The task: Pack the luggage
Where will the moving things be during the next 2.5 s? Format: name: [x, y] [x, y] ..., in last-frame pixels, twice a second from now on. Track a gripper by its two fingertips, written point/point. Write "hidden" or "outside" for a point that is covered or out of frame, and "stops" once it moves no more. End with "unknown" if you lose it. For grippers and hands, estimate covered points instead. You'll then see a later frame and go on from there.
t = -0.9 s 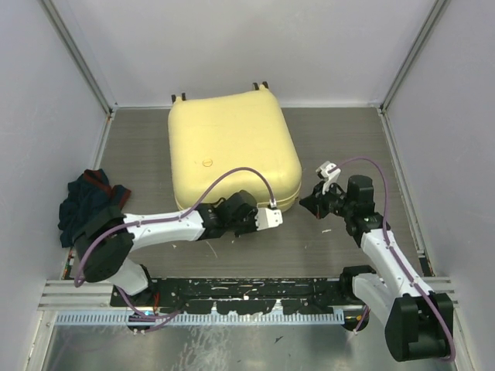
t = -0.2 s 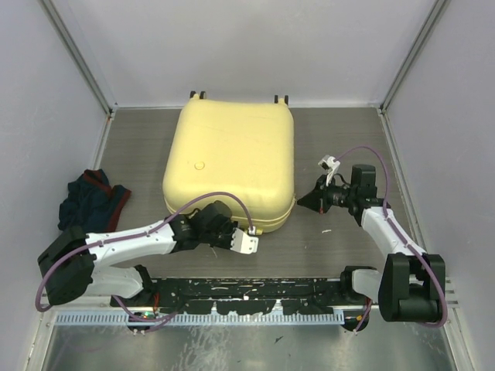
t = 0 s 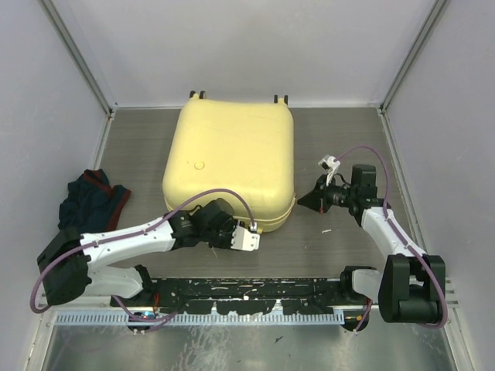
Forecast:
yellow hard-shell suitcase: [231, 164] [231, 164] [231, 164] [236, 165] [258, 168] [258, 168]
robot's left gripper: [233, 231]/[231, 241] [238, 181]/[245, 211] [140, 132]/[163, 136] [164, 153]/[180, 155] [180, 162]/[198, 167] [148, 141]/[173, 144]
robot's right gripper: [299, 200]/[299, 200] [306, 185]/[323, 171] [308, 166]/[327, 156] [306, 167]/[325, 159] [316, 175]/[338, 168] [330, 151]/[354, 144]

